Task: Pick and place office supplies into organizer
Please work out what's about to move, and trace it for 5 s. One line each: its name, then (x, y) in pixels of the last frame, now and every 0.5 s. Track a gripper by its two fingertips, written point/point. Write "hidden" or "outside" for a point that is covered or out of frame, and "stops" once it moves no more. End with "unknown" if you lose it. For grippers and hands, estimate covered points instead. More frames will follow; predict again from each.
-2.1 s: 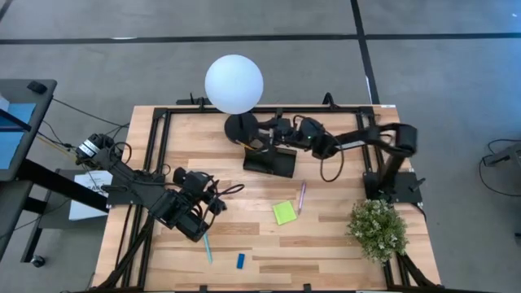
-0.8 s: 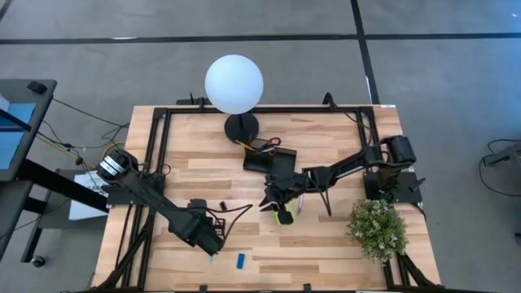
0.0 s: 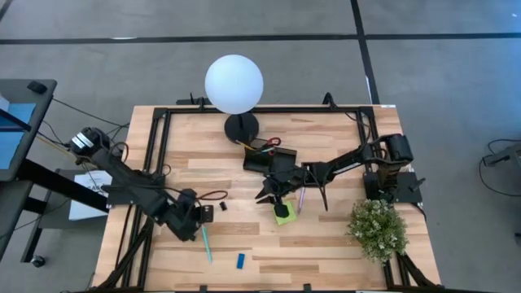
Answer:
teal pen: (207, 246) (207, 246) (207, 246) (207, 245) (211, 236) (216, 227) (221, 218) (233, 185) (246, 151) (253, 144) (255, 149)
robot's left gripper: (205, 217)/(209, 216) (205, 226)/(210, 226) (203, 223)/(208, 223) (201, 224)/(206, 224) (201, 226)/(204, 226) (210, 223)/(210, 223) (223, 195)/(223, 195) (227, 152)/(227, 152) (241, 125)/(241, 125) (255, 129)/(255, 129) (251, 130)/(251, 130)
robot's right gripper: (256, 202)/(256, 199) (256, 199)/(256, 196) (257, 200)/(256, 196) (257, 200)/(256, 196) (257, 200)/(256, 196) (257, 200)/(256, 196) (257, 201)/(256, 198) (267, 221)/(265, 217) stops

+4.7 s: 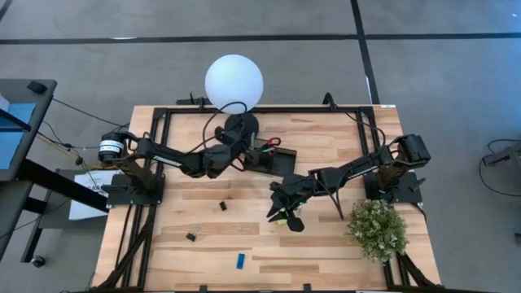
robot's left gripper: (252, 130)/(252, 130) (251, 130)/(253, 131) (252, 121)/(260, 126) (259, 141)/(265, 148) (271, 173)/(275, 179) (292, 187)/(296, 193) (302, 190)/(306, 197) (299, 187)/(305, 194) (299, 189)/(305, 195) (283, 185)/(288, 192) (271, 192)/(275, 199)
robot's right gripper: (269, 222)/(267, 218) (271, 225)/(270, 222) (282, 213)/(281, 209) (299, 192)/(299, 189) (305, 177)/(306, 174) (305, 171)/(306, 168) (305, 171)/(306, 169) (305, 171)/(306, 169) (305, 172)/(306, 169) (306, 173)/(307, 170) (308, 178)/(309, 175)

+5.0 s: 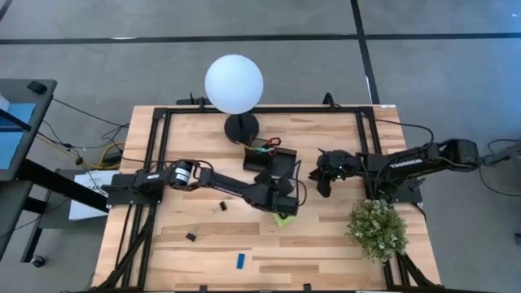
robot's left gripper: (271, 192)/(275, 199) (269, 197)/(271, 202) (242, 168)/(245, 173) (218, 159)/(222, 164) (259, 186)/(260, 192) (277, 193)/(278, 198) (278, 192)/(279, 197) (283, 188)/(283, 193) (284, 183)/(285, 188) (286, 188)/(285, 193) (286, 185)/(284, 193)
robot's right gripper: (308, 178)/(309, 175) (308, 185)/(309, 182) (308, 185)/(309, 182) (306, 184)/(307, 182) (305, 184)/(306, 181) (305, 184)/(305, 181) (305, 184)/(305, 180) (305, 184)/(305, 181) (296, 184)/(296, 180) stops

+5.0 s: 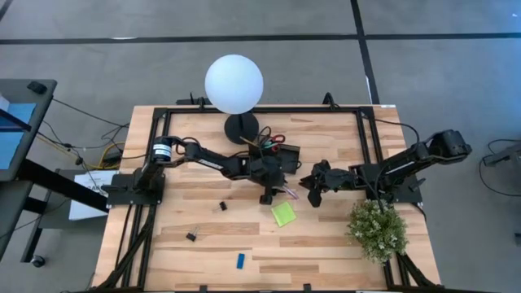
robot's left gripper: (286, 185)/(284, 193) (282, 193)/(281, 201) (283, 187)/(284, 196) (262, 182)/(265, 191) (234, 190)/(237, 199) (230, 175)/(235, 182) (256, 188)/(259, 195) (267, 189)/(269, 197) (269, 191)/(271, 199) (269, 192)/(272, 200) (273, 193)/(276, 200)

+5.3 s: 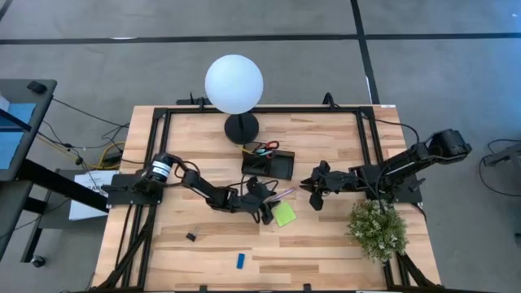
purple pen: (279, 196) (279, 195) (279, 193) (279, 191) (273, 191) (262, 181) (252, 163) (241, 145) hidden hidden (265, 140)
robot's left gripper: (271, 195)/(274, 202) (266, 195)/(270, 202) (265, 193)/(269, 201) (266, 194)/(268, 195) (269, 197)/(269, 198) (250, 176)/(251, 177) (233, 156)/(233, 157) (228, 146)/(228, 147) (229, 146)/(230, 146) (248, 143)/(249, 144) (249, 147)/(249, 148)

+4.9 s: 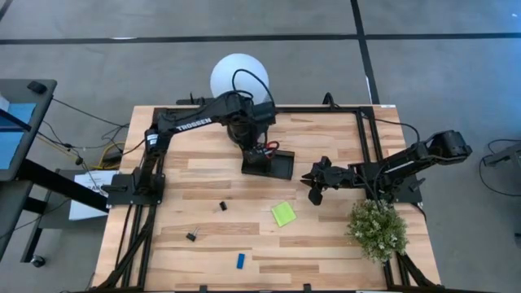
purple pen: (265, 140) (264, 142) (263, 148) stops
robot's left gripper: (249, 146)/(249, 147) (247, 141)/(248, 142) (249, 150)/(249, 151) (249, 155)/(250, 156) (215, 151)/(216, 152) (225, 159)/(225, 160) (233, 149)/(233, 150) (231, 148)/(231, 150) (231, 148)/(231, 150) (238, 145)/(238, 148) (239, 145)/(240, 148)
robot's right gripper: (300, 181)/(301, 178) (300, 181)/(301, 178) (300, 186)/(301, 183) (301, 192)/(302, 189) (302, 193)/(302, 189) (288, 173)/(288, 169) (278, 169)/(279, 165) stops

